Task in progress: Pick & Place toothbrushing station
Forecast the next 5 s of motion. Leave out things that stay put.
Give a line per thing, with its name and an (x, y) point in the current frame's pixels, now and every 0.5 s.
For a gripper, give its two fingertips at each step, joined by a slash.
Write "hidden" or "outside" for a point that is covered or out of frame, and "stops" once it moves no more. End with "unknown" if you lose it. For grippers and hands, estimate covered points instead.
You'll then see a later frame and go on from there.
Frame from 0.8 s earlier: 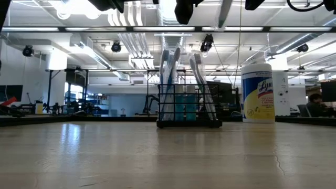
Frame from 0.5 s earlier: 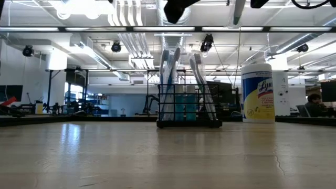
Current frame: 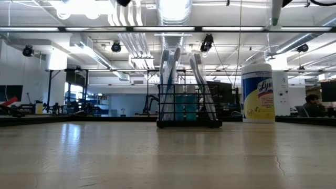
green toothbrush in clear wrapper: (276, 5) (292, 17) (291, 32) (268, 22) (229, 36) (214, 60) (210, 77) (210, 83) (212, 83) (214, 83) (215, 83)
robot's left gripper: outside (98, 10)/(98, 10) (87, 22)/(86, 21) (90, 26)/(90, 25) (90, 28)/(90, 27) (90, 28)/(90, 28) (90, 28)/(90, 28) (90, 29)/(90, 28) (90, 29)/(90, 28) (90, 32)/(89, 32) (90, 32)/(89, 32)
robot's right gripper: outside outside (287, 8)/(287, 8) outside (220, 10)/(220, 10) (209, 41)/(209, 42) (202, 65)/(202, 65) (199, 68)/(201, 70) (202, 56)/(205, 61) (225, 25)/(223, 33) (238, 18)/(237, 19)

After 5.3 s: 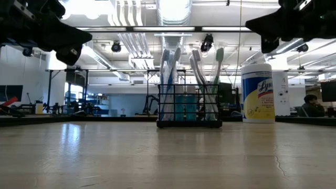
robot's left gripper: (90, 33)/(89, 32) (90, 33)/(89, 33) (90, 34)/(89, 33) (90, 34)/(89, 33) (90, 34)/(89, 33) (90, 34)/(89, 33) (91, 35)/(91, 34) (94, 37)/(94, 37) (97, 38)/(97, 38) (92, 44)/(92, 44) (92, 46)/(91, 46)
robot's right gripper: (244, 24)/(244, 24) (250, 22)/(250, 22) (249, 2)/(249, 2) (252, 22)/(252, 22) (255, 20)/(252, 23) (261, 18)/(252, 28) (258, 35)/(257, 35) (266, 27)/(266, 27) (276, 31)/(276, 31) stops

